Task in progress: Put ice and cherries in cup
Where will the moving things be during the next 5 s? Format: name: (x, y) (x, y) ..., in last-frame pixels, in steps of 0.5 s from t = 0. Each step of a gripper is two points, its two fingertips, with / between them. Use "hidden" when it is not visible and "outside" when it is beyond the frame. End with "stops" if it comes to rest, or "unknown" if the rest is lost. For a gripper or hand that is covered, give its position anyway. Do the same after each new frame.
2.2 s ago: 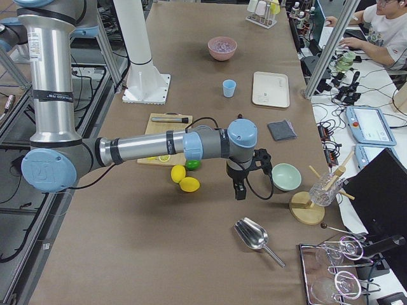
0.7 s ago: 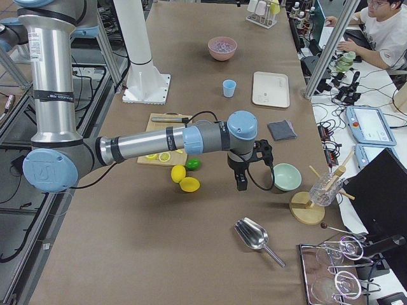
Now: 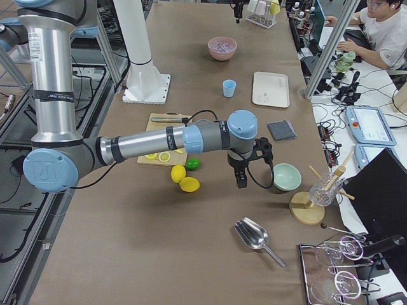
robot's left gripper: (241, 20)/(238, 25) (233, 33)/(230, 39) (227, 41)/(224, 48) (225, 44)/(222, 51) (225, 46)/(223, 53) (225, 48)/(223, 53) (225, 49)/(224, 53) (225, 50)/(224, 53) (225, 47)/(223, 53) (224, 48)/(221, 54) (223, 49)/(220, 55)
robot's right gripper: (235, 164)/(240, 185) (235, 164)/(240, 184) (235, 164)/(240, 185) (233, 166)/(238, 186) (233, 166)/(238, 186) (233, 166)/(237, 187) (232, 166)/(237, 187) (232, 165)/(236, 186) (231, 165)/(235, 186) (228, 166)/(232, 187) (228, 167)/(231, 188)

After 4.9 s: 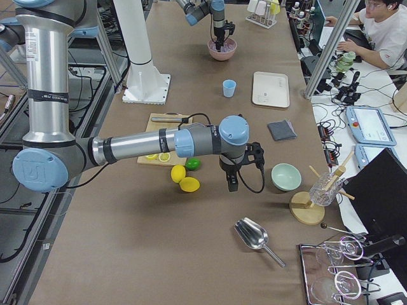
robot's left gripper: (223, 49)/(220, 55) (223, 50)/(220, 55) (222, 51)/(221, 55) (222, 51)/(222, 53) (223, 48)/(222, 50) (239, 54)/(238, 56) (249, 75)/(248, 76) (244, 79)/(244, 81) (239, 81)/(238, 83) stops

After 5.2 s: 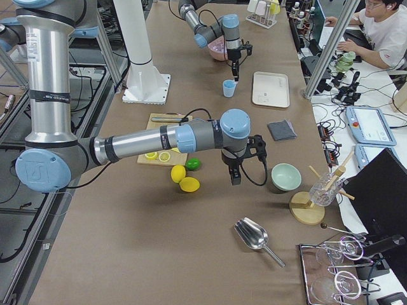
clear ice cube: hidden hidden hidden (226, 49) (226, 49) (227, 51) (228, 50) (229, 47) (231, 44) (232, 49) (232, 61)
robot's left gripper: (238, 81)/(237, 83) (240, 72)/(238, 78) (241, 46)/(240, 51) (234, 40)/(232, 45) (232, 45)/(230, 51) (230, 49)/(227, 56) (230, 51)/(227, 56) (228, 51)/(227, 54) (228, 46)/(227, 49) (241, 41)/(240, 44) (244, 58)/(243, 61)
robot's right gripper: (230, 161)/(234, 181) (230, 160)/(235, 180) (230, 160)/(235, 181) (232, 157)/(236, 178) (234, 153)/(239, 173) stops

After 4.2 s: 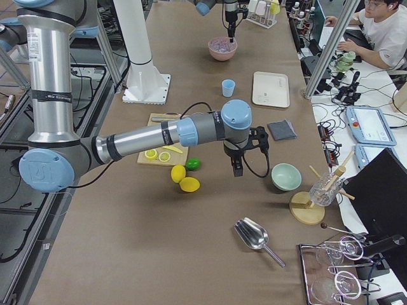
clear ice cube: (231, 43) (232, 55) (232, 67) (232, 76) (232, 78) (231, 79) hidden hidden hidden hidden hidden
robot's left gripper: (233, 42)/(232, 44) (246, 45)/(245, 48) (236, 69)/(235, 73) (234, 75)/(232, 80) (233, 77)/(232, 81) (232, 79)/(230, 83) (235, 71)/(232, 79) (248, 46)/(245, 53) (250, 31)/(248, 37) (251, 28)/(249, 34) (252, 28)/(249, 34)
robot's right gripper: (233, 152)/(237, 173) (233, 152)/(237, 173) (234, 152)/(239, 173) (233, 154)/(236, 175) (233, 154)/(236, 175) (233, 154)/(237, 175) (238, 148)/(242, 169) (249, 105)/(250, 122) (239, 90)/(239, 104) (242, 102)/(242, 114) (242, 106)/(243, 117)

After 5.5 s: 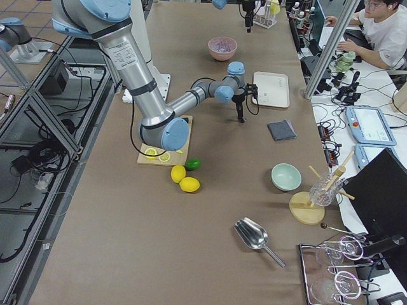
dark red cherries: (242, 119) (242, 120) (242, 119) (242, 117) (242, 113) (240, 91) (237, 75) (234, 79) (230, 83) hidden hidden
robot's left gripper: (252, 28)/(249, 34) (251, 29)/(249, 35) (251, 29)/(249, 35) (251, 29)/(248, 35) (251, 30)/(248, 36) (251, 30)/(249, 35) (251, 29)/(248, 35) (251, 29)/(248, 36) (251, 29)/(248, 35) (251, 29)/(249, 35) (259, 12)/(256, 20)
robot's right gripper: (239, 109)/(241, 119) (239, 113)/(240, 120) (239, 114)/(240, 120) (239, 116)/(239, 118) (242, 111)/(242, 112) (244, 87)/(244, 88) (235, 71)/(236, 72) (230, 74)/(230, 75) (228, 76)/(228, 78) (231, 74)/(231, 83) (259, 85)/(262, 98)

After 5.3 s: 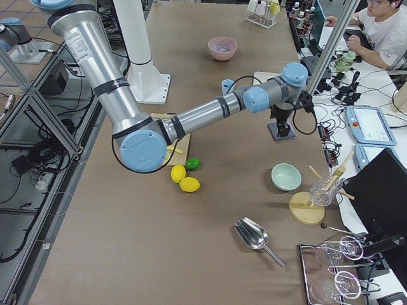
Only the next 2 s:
robot's left gripper: outside/(259, 5) outside outside outside outside/(244, 2)
robot's right gripper: (272, 120)/(279, 137) (267, 172)/(278, 193) (261, 183)/(273, 204) stops

